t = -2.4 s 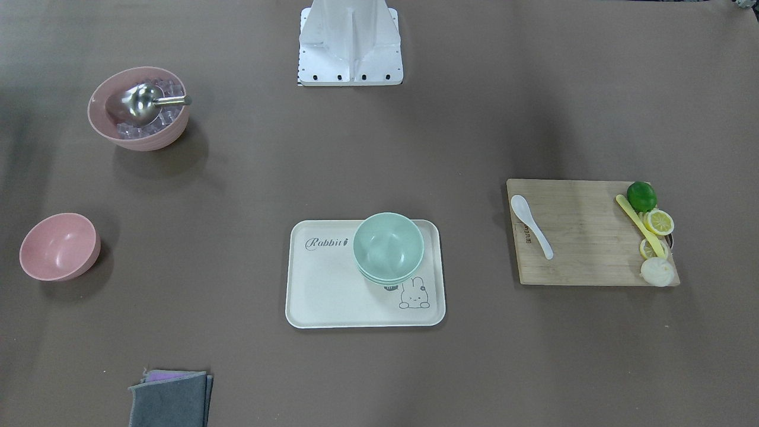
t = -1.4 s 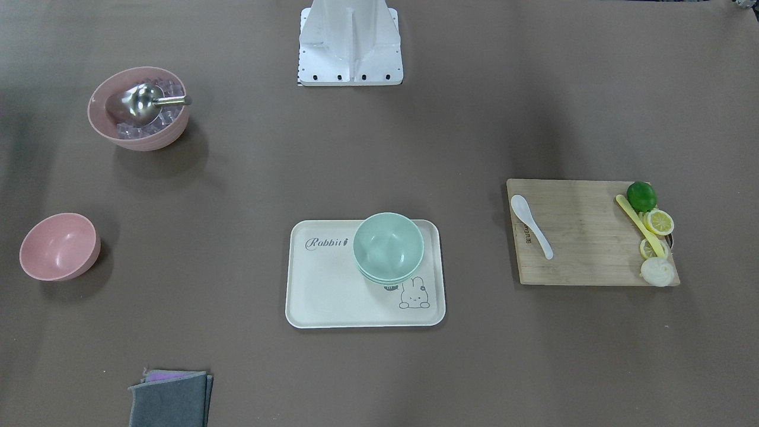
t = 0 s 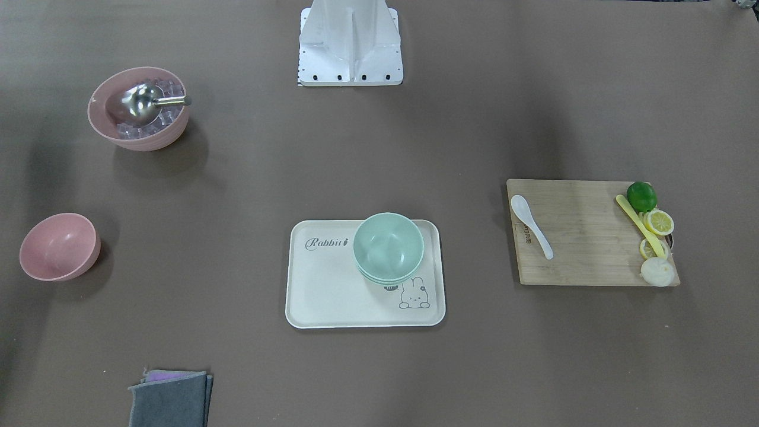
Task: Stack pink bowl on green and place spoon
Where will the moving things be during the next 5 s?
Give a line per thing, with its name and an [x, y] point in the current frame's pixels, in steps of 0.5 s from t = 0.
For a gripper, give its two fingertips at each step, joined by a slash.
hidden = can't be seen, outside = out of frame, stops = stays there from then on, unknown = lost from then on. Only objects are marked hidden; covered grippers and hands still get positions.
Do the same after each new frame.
small pink bowl: [59, 247] [59, 247] [59, 247] [59, 247] [59, 247] [63, 246] [71, 245] [79, 244] [118, 241] [199, 236] [263, 232]
robot's left gripper: outside outside outside outside outside outside outside outside/[750, 185] [738, 214]/[697, 209] [652, 231]/[614, 232] [579, 230]/[545, 236]
robot's right gripper: outside [19, 221]/outside [33, 222]/outside [36, 237]/outside [36, 248]/outside [55, 249]/[8, 260] [59, 248]/[13, 259] [55, 248]/[23, 256] [74, 254]/[71, 255] [152, 247]/[150, 247] [268, 227]/[266, 227]

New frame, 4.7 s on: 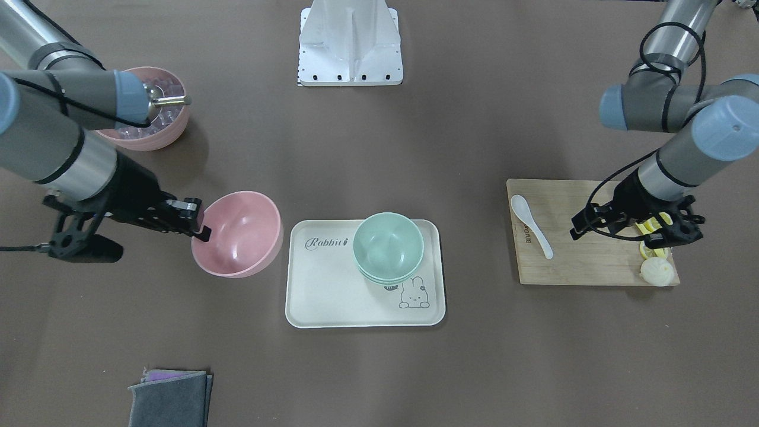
small pink bowl: [237, 234] [287, 230] [337, 226] [387, 223] [389, 230] [388, 238] [388, 246] stops
white spoon: [530, 224] [530, 223] [530, 223] [530, 222] [525, 218] [506, 223] [486, 228] [459, 236] [431, 245] [406, 253] [406, 253]
robot's left gripper: [612, 231]/[576, 235] [564, 235]/[533, 241] [545, 234]/[522, 240] [539, 234]/[533, 236] [536, 231]/[530, 232] [534, 232]/[528, 233] [497, 243]/[491, 246] [426, 255]/[420, 257] [425, 254]/[397, 260] [554, 252]/[514, 251] [718, 239]/[673, 227]
robot's right gripper: [208, 237]/[206, 237] [308, 222]/[306, 222] [344, 218]/[342, 218] [353, 221]/[350, 221] [355, 225]/[353, 225] [359, 231]/[353, 230] [365, 225]/[335, 221] [288, 225]/[245, 222] [256, 230]/[213, 227] [182, 248]/[136, 247] [42, 251]/outside

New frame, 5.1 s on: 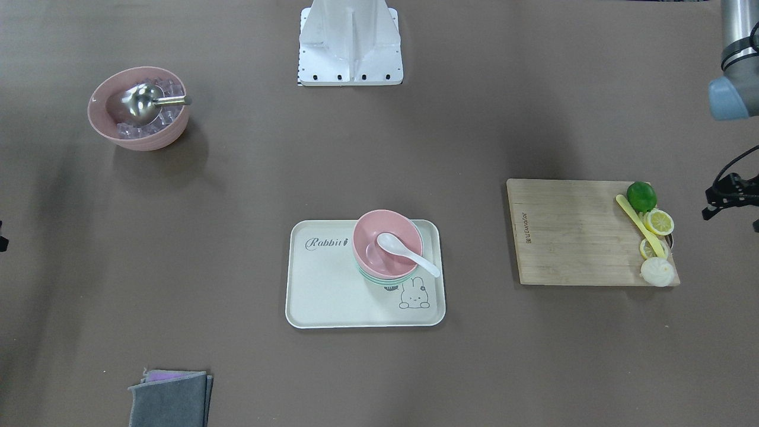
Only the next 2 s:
robot's left gripper: [751, 230]/[704, 219] outside outside outside outside
robot's right gripper: [7, 248]/outside outside outside outside outside

